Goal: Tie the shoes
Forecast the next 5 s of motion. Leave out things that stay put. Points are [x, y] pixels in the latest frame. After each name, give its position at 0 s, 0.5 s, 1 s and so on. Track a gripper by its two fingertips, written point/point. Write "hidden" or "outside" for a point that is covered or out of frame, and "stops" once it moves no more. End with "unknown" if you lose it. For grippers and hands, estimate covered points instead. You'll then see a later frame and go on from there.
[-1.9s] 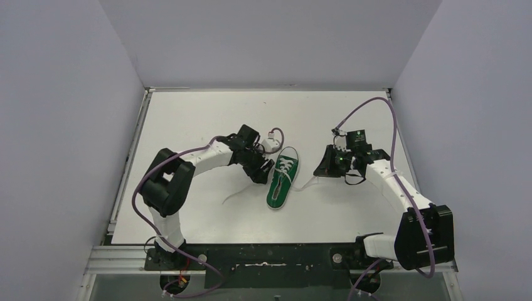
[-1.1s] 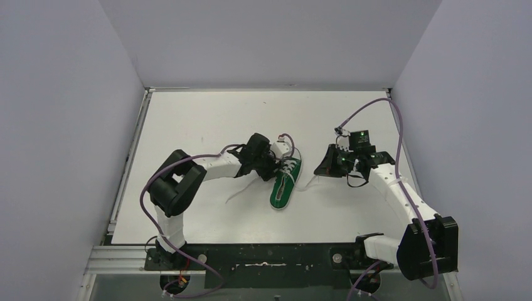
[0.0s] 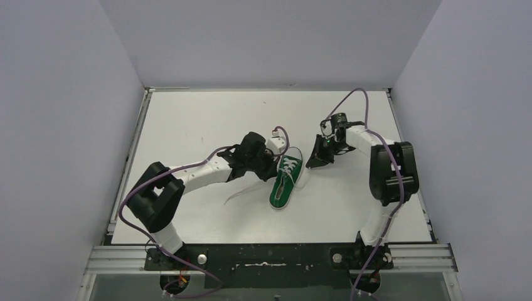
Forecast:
green sneaker: [286, 178] [283, 178] [276, 179] stops
white shoelace: [278, 176] [273, 175] [270, 176] [272, 173] [270, 170] [266, 173] stops
robot's left gripper: [277, 174]/[277, 175] [274, 172]/[275, 172] [271, 166]/[272, 167] [275, 167]/[276, 168] [277, 166]/[277, 166] [273, 172]/[273, 173] [275, 172]/[276, 173] [275, 165]/[276, 166] [275, 166]/[276, 167] [274, 164]/[275, 164] [270, 166]/[271, 166]
robot's right gripper: [307, 166]/[308, 167] [291, 158]/[292, 159] [302, 165]/[303, 165] [297, 159]/[298, 159] [261, 127]/[262, 127] [234, 168]/[235, 169] [237, 173]/[247, 175] [281, 146]/[296, 151] [260, 186]/[269, 178] [242, 192]/[251, 182] [245, 187]/[250, 180]

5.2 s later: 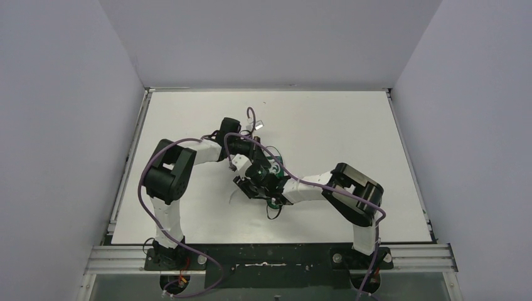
robot's right gripper: [243, 186]/[249, 179] [242, 184]/[249, 175] [238, 187]/[246, 177] [244, 182]/[245, 181] [246, 186]/[247, 185] [303, 185]/[304, 185] [318, 192]/[323, 192] [277, 182]/[285, 176] [275, 187]/[280, 182] [278, 181]/[279, 181] [283, 172]/[284, 172]

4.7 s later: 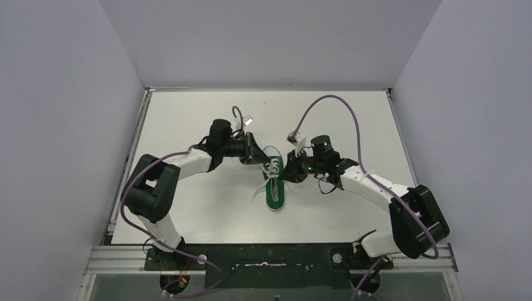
robot's left gripper: [270, 160]/[271, 160] [266, 170]/[267, 170] [265, 172]/[273, 171] [271, 173]/[275, 172] [271, 173]/[273, 172] [271, 172]/[273, 172] [271, 172]/[273, 172] [273, 167]/[274, 167] [276, 167]/[277, 166] stops
robot's right gripper: [279, 177]/[280, 176] [283, 171]/[284, 170] [280, 172]/[281, 171] [279, 169]/[279, 169] [279, 166]/[284, 166] [275, 166]/[279, 167] [274, 167]/[275, 167] [275, 163]/[275, 163] [271, 165]/[272, 165] [265, 165]/[271, 166] [283, 163]/[286, 164]

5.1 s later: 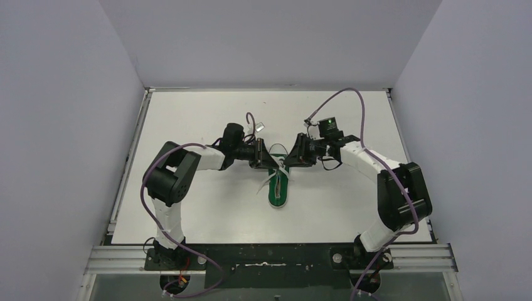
robot's left gripper: [278, 167]/[279, 167] [278, 167]/[279, 167] [278, 168]/[279, 168] [278, 168]/[279, 168] [278, 168]/[279, 168] [278, 168]/[278, 167] [278, 168]/[278, 167] [277, 168]/[277, 168] [269, 167]/[275, 164] [274, 156]/[277, 155] [270, 166]/[271, 166]
robot's right gripper: [285, 163]/[288, 164] [286, 165]/[289, 167] [279, 164]/[283, 165] [275, 163]/[277, 164] [279, 164]/[280, 166] [278, 165]/[280, 167] [277, 165]/[279, 167] [278, 167]/[279, 168] [281, 169]/[282, 170] [281, 169]/[282, 170] [282, 162]/[283, 162]

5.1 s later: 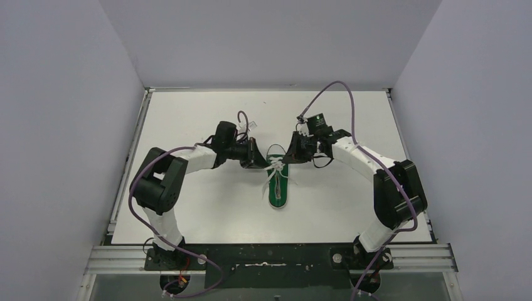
robot's left gripper: [269, 167]/[270, 166] [262, 176]/[262, 176] [261, 169]/[262, 169] [263, 164]/[264, 164] [268, 158]/[269, 157] [268, 162]/[269, 162] [255, 182]/[256, 181] [252, 188]/[252, 188] [251, 189]/[253, 189] [239, 177]/[252, 176] [263, 176]/[272, 175]
robot's right gripper: [283, 162]/[284, 162] [293, 166]/[294, 166] [297, 163]/[299, 163] [292, 161]/[293, 161] [289, 154]/[290, 154] [292, 155]/[293, 155] [295, 165]/[296, 165] [297, 172]/[298, 173] [296, 171]/[298, 171] [297, 163]/[309, 165] [295, 166]/[307, 167]

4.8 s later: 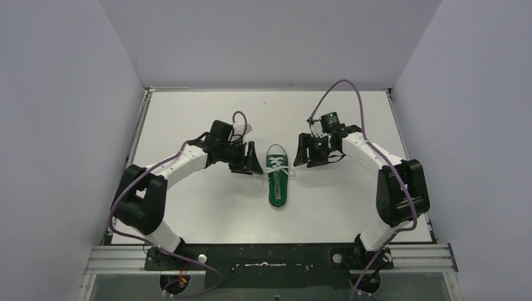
robot's left gripper: [253, 173]/[263, 173] [265, 173]/[273, 172] [263, 177]/[264, 177] [253, 194]/[254, 194] [251, 186]/[259, 182] [261, 169]/[267, 159] [265, 163]/[266, 160] [263, 168]/[263, 168] [258, 175]/[258, 175] [243, 172]/[251, 168] [197, 162]/[215, 163]
robot's right gripper: [295, 165]/[307, 166] [295, 166]/[307, 166] [289, 164]/[304, 166] [278, 159]/[290, 164] [276, 160]/[284, 165] [277, 162]/[283, 166] [278, 164]/[282, 166] [284, 162]/[285, 163] [292, 168]/[293, 169] [295, 165]/[306, 168] [333, 150]/[362, 147]

